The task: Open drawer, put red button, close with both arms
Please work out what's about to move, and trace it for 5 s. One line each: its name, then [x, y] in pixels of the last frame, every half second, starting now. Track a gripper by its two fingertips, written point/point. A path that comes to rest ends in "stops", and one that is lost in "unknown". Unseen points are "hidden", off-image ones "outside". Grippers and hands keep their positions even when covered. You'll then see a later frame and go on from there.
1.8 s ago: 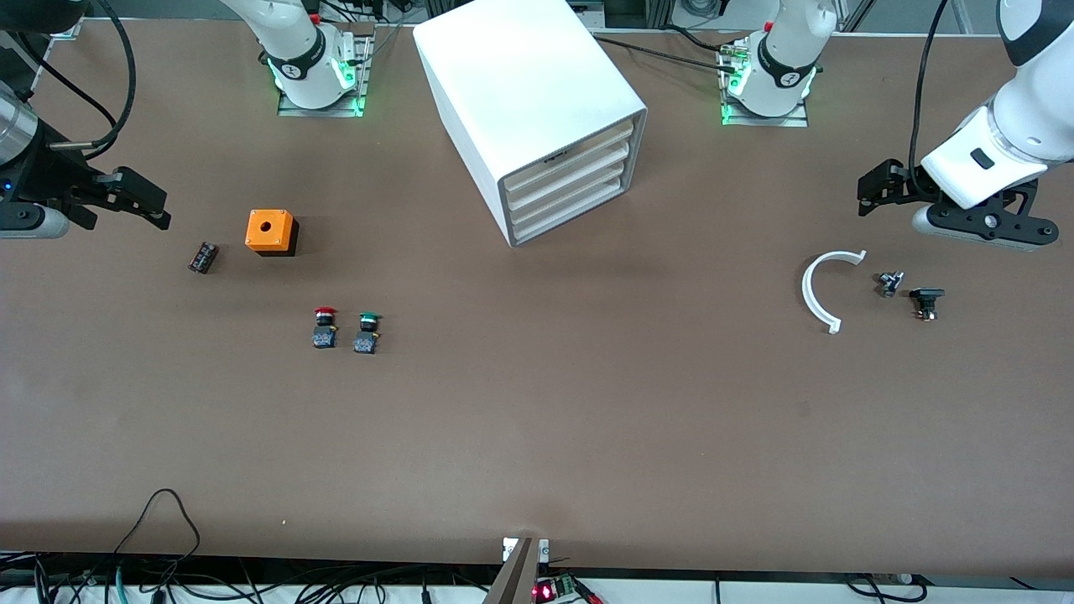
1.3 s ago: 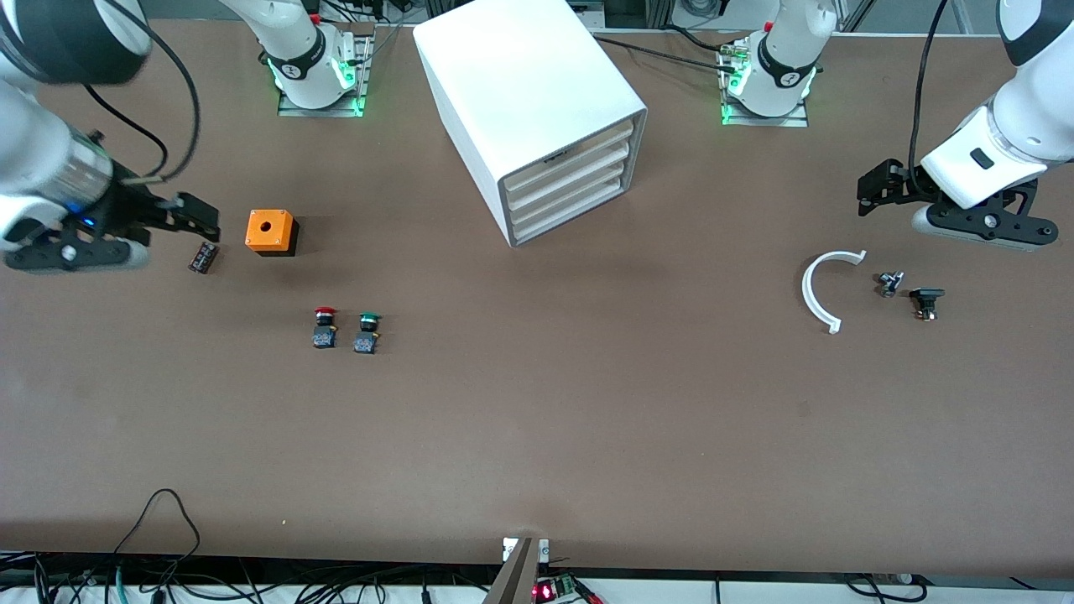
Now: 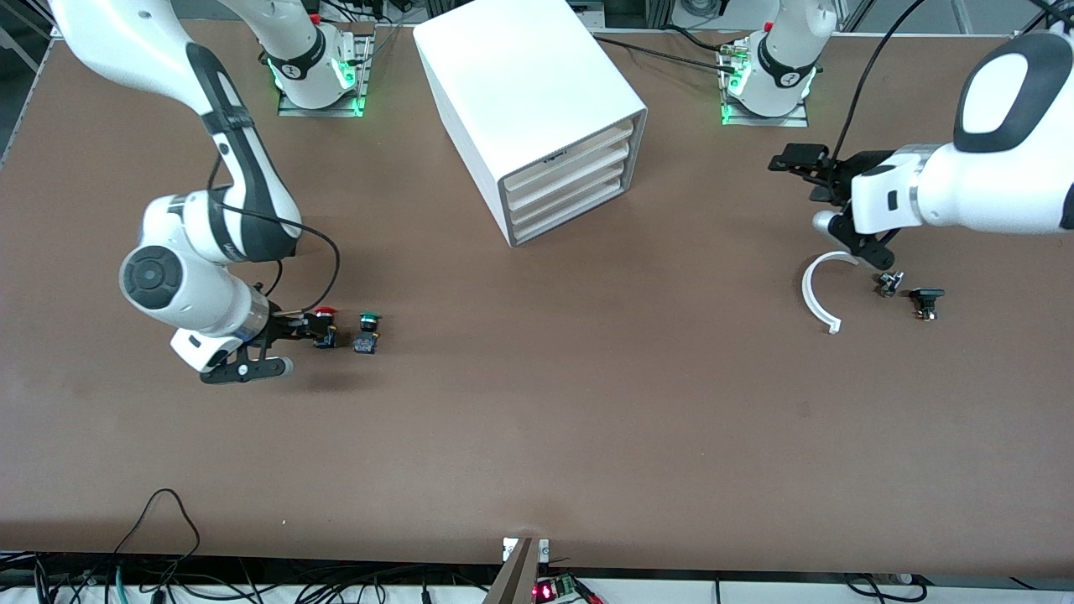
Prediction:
red push button: [324, 327] [324, 327] [324, 327] [324, 327] [320, 328] [307, 326] [311, 308] [356, 288] [429, 263] [502, 238] [559, 225]
white drawer: [545, 131] [545, 131] [545, 131] [545, 131] [545, 131] [545, 131] [546, 132] [553, 145] [565, 163] [577, 182] [577, 183]
robot's left gripper: [772, 164]/[809, 192] [712, 188]/[738, 217] [659, 185]/[671, 214] [625, 170]/[628, 194] [617, 162]/[618, 185] [606, 154]/[606, 171] [601, 158]/[601, 162] [610, 172]/[610, 176] [633, 209]/[633, 213] [636, 214]/[636, 224] [653, 213]/[656, 237]
robot's right gripper: [269, 343]/[317, 338] [287, 338]/[332, 334] [296, 339]/[338, 335] [309, 341]/[329, 339] [309, 344]/[327, 342] [294, 340]/[314, 340] [293, 321]/[315, 323] [338, 299]/[360, 306] [403, 276]/[425, 286] [483, 244]/[502, 257] [540, 231]/[557, 245]

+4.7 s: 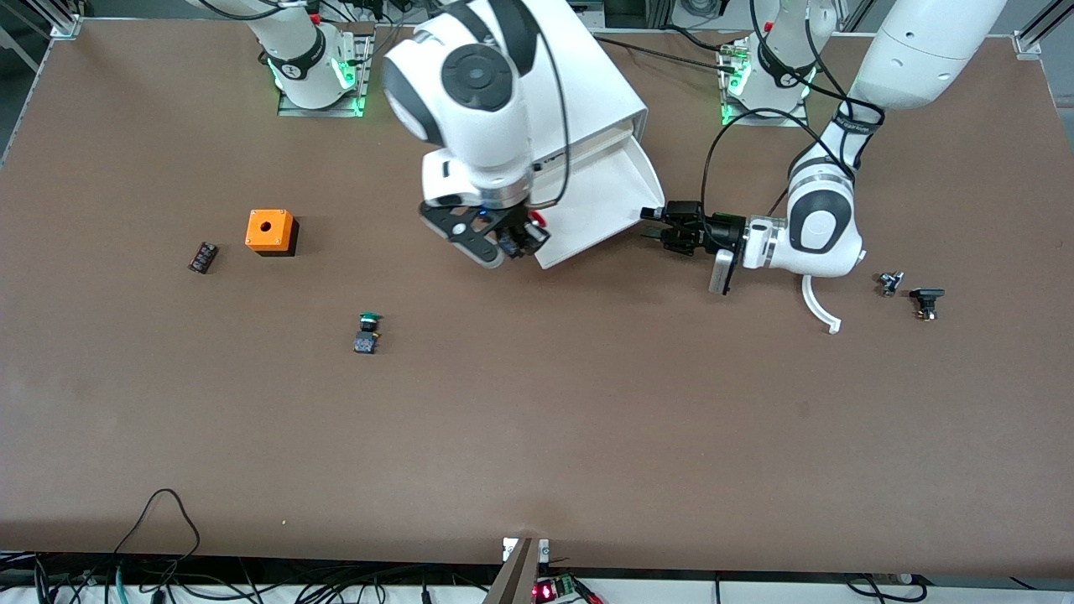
red push button: [525, 232] [576, 222] [595, 220] [596, 224] [596, 225] [596, 225] [596, 225] [591, 219] [585, 211] [579, 203] [571, 189]
white drawer: [577, 183] [577, 183] [577, 183] [577, 183] [577, 183] [577, 183] [577, 183] [573, 176] [568, 168] [562, 160] [554, 146]
robot's left gripper: [641, 214]/[642, 231] [663, 215]/[668, 239] [689, 218]/[707, 240] [726, 216]/[761, 233] [786, 227]/[837, 242] [793, 257]/[844, 270] [700, 276]/[749, 277] [628, 276]/[671, 266] [599, 258]/[639, 244] [580, 232]/[620, 219] [564, 210]/[605, 198]
robot's right gripper: [504, 239]/[522, 253] [554, 228]/[569, 242] [577, 221]/[590, 236] [580, 217]/[607, 248] [522, 260]/[562, 291] [417, 293]/[468, 312] [328, 317]/[383, 325] [268, 313]/[325, 319] [207, 273]/[264, 279] [168, 221]/[229, 226] [151, 197]/[214, 203]

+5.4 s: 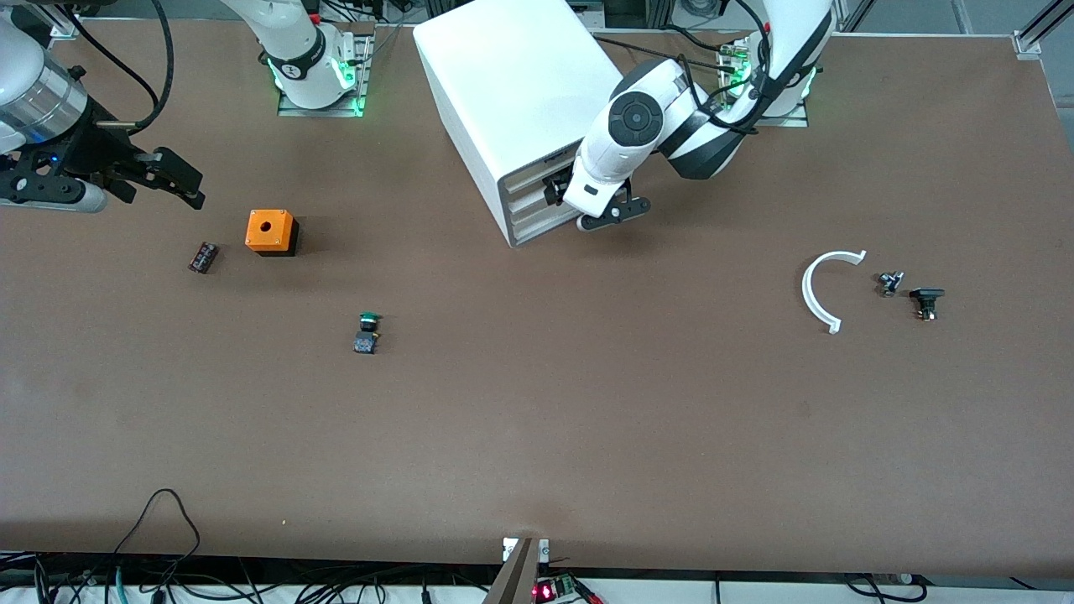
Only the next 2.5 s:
robot's left gripper: [558, 200]/[599, 187] [557, 196]/[598, 183] [587, 213]/[633, 201] [679, 243]/[733, 245] [747, 245]/[810, 257] [842, 248]/[908, 264]

